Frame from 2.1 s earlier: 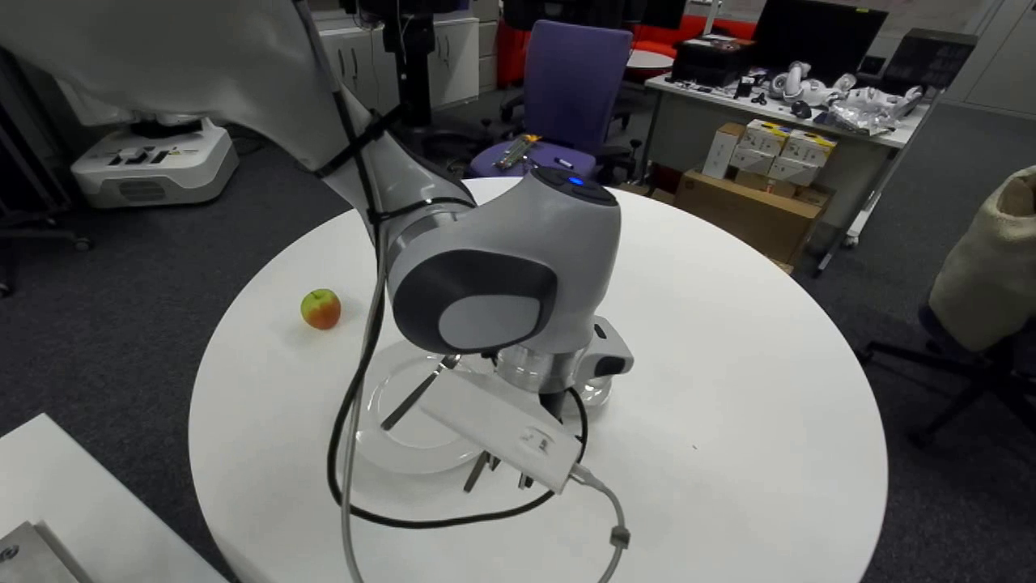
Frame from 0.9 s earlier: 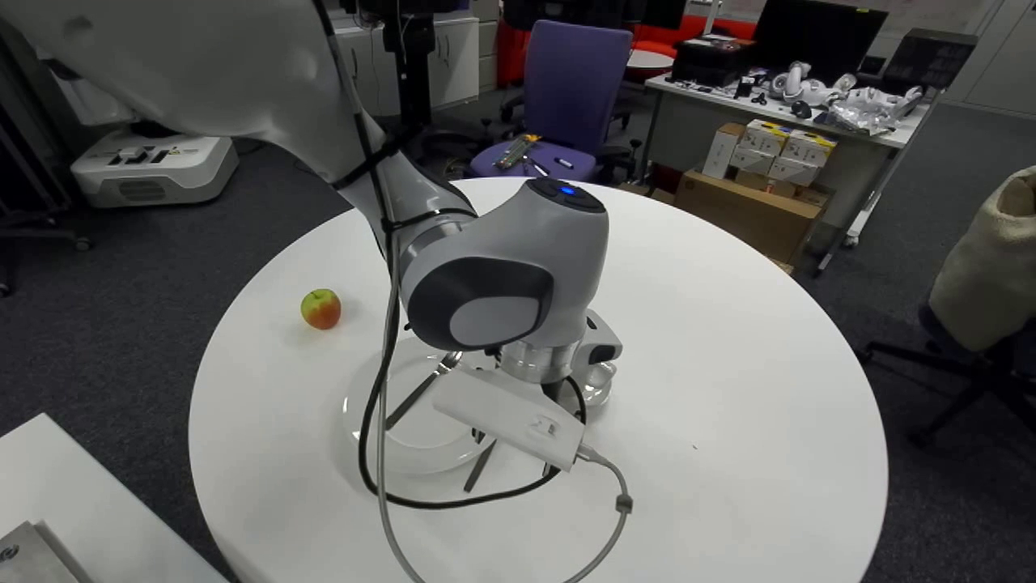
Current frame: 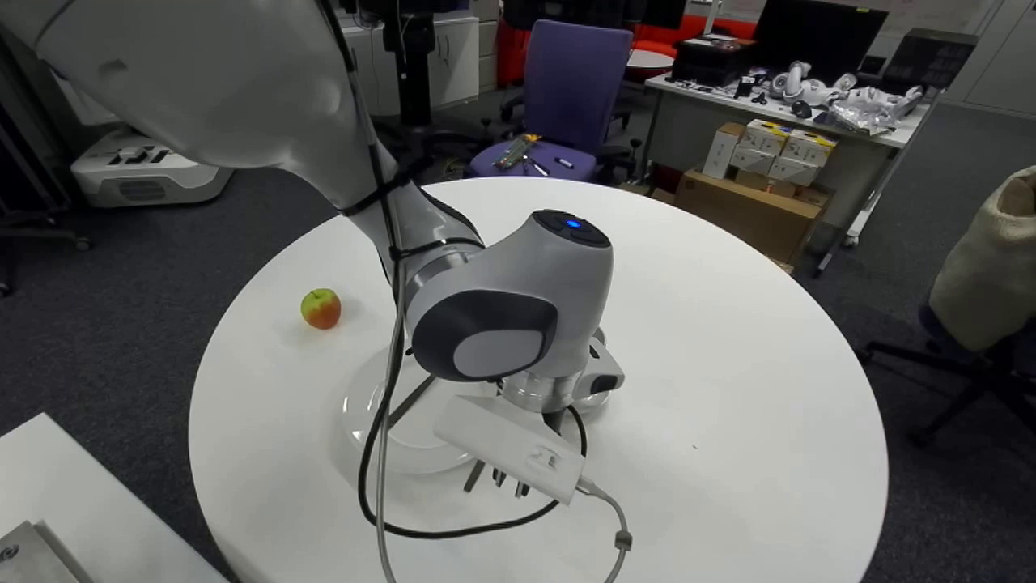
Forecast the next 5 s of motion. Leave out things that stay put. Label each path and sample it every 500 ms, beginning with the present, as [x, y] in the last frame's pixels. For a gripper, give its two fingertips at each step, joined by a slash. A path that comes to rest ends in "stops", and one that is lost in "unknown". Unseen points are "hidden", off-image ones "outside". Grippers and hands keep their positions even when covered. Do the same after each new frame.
gripper: [523, 494]/[502, 483] [501, 506]/[483, 499] [491, 509]/[469, 502] [485, 508]/[461, 501] [488, 499]/[458, 489] [487, 486]/[480, 484] [487, 486]/[480, 483] [486, 483]/[479, 480] [469, 503]/[462, 500] [464, 513]/[454, 508] [482, 515]/[437, 494]

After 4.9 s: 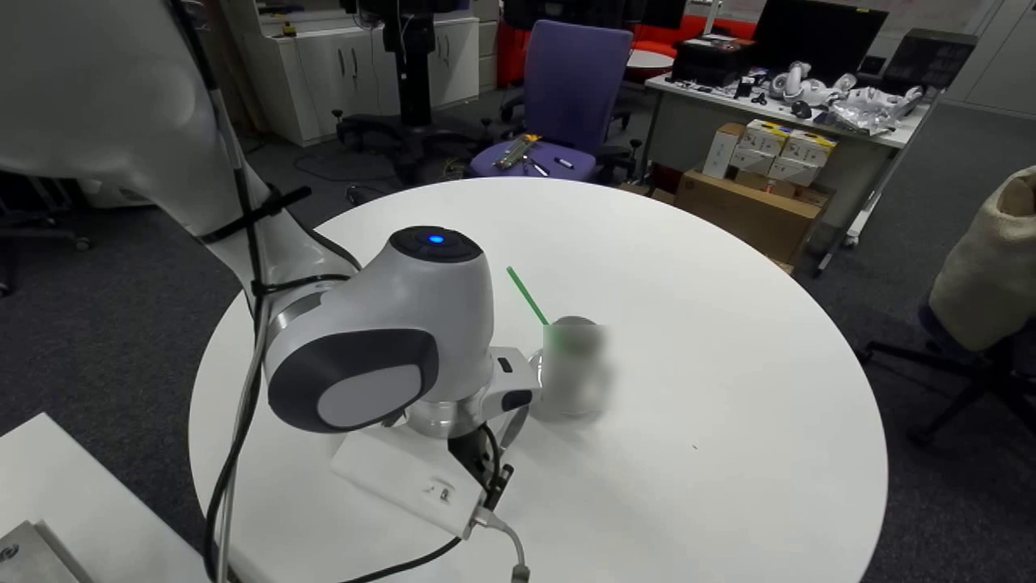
gripper: [477, 516]/[440, 499] [496, 501]/[439, 477] [499, 497]/[460, 481] [511, 502]/[472, 484] [513, 500]/[476, 483] [509, 494]/[474, 478] [507, 493]/[475, 478] [506, 493]/[476, 478] [501, 493]/[475, 480] [493, 491]/[479, 484] [489, 485]/[488, 484]

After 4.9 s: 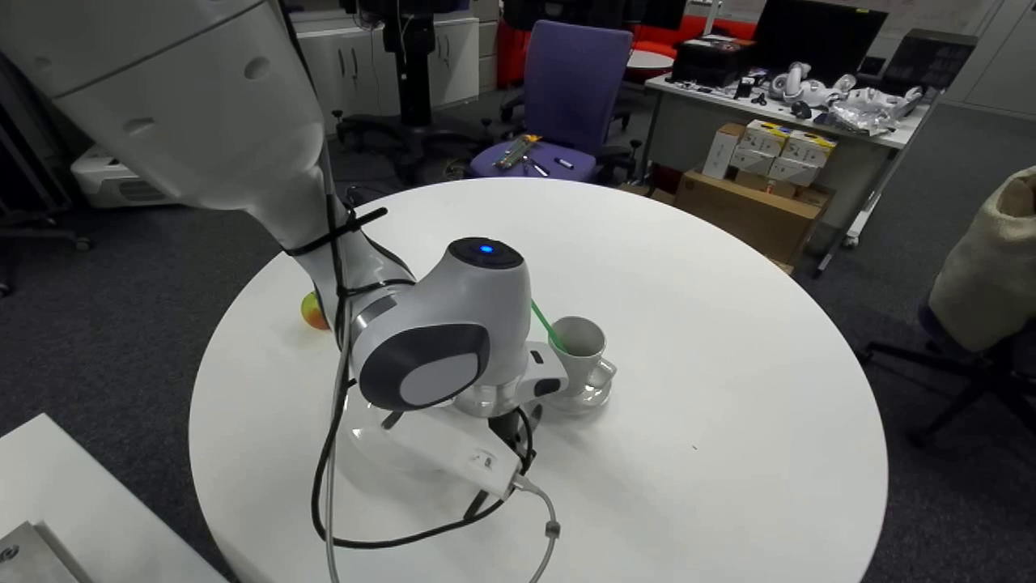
gripper: [490, 484]/[488, 484] [492, 488]/[486, 485] [509, 496]/[471, 476] [505, 498]/[473, 481] [502, 498]/[476, 484] [495, 492]/[488, 488] [495, 489]/[493, 488] [510, 496]/[477, 479] [502, 488]/[476, 474] [490, 481]/[487, 479] [512, 493]/[478, 472]

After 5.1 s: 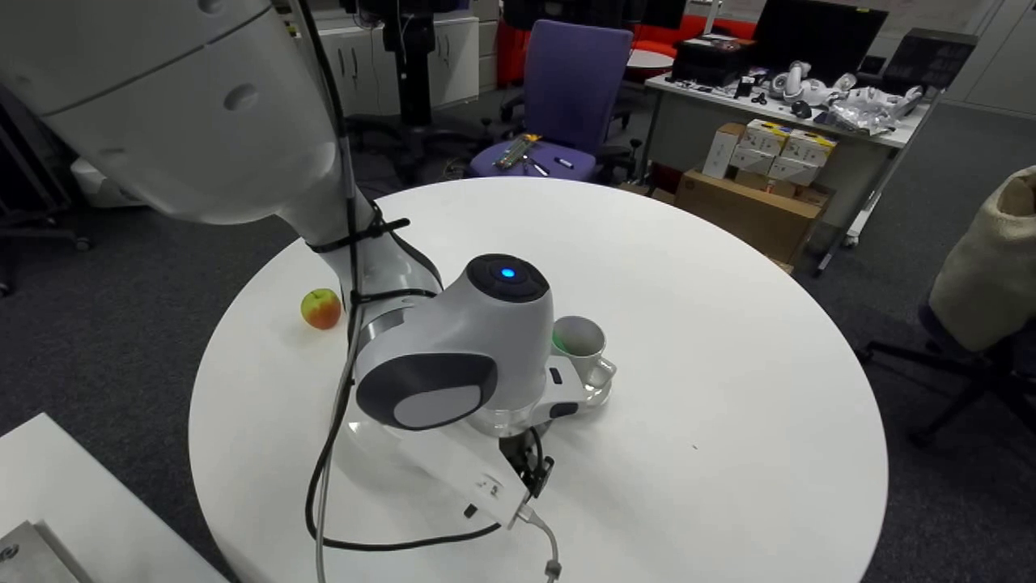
gripper: [519, 495]/[478, 469] [516, 495]/[486, 472] [510, 492]/[491, 476] [510, 490]/[489, 472] [504, 482]/[490, 469] [510, 488]/[489, 469] [512, 492]/[492, 474] [510, 489]/[490, 471] [507, 490]/[489, 474] [503, 484]/[498, 479] [503, 484]/[498, 479]

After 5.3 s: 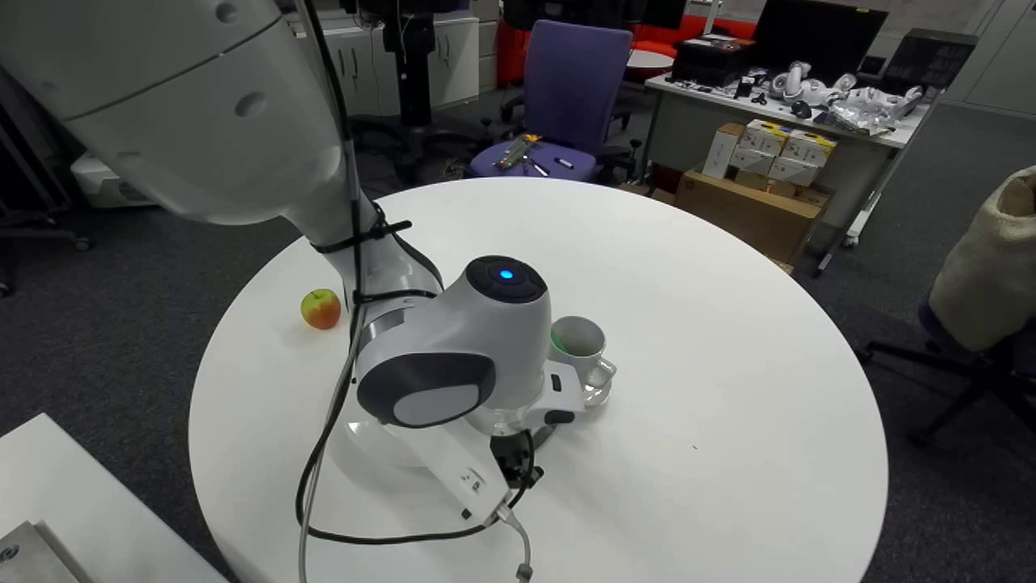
metal table knife: [512, 468] [497, 469] [483, 471] [472, 454] [462, 424] [452, 395] [442, 395] [438, 397] [442, 391] stops
gripper: [501, 486]/[496, 481] [485, 503]/[479, 498] [472, 496]/[465, 491] [461, 457]/[454, 454] [448, 418]/[441, 416] [443, 409]/[437, 406] [429, 414]/[423, 411] [429, 414]/[423, 411] [433, 410]/[428, 407] [446, 413]/[417, 399] [461, 388]/[411, 368]

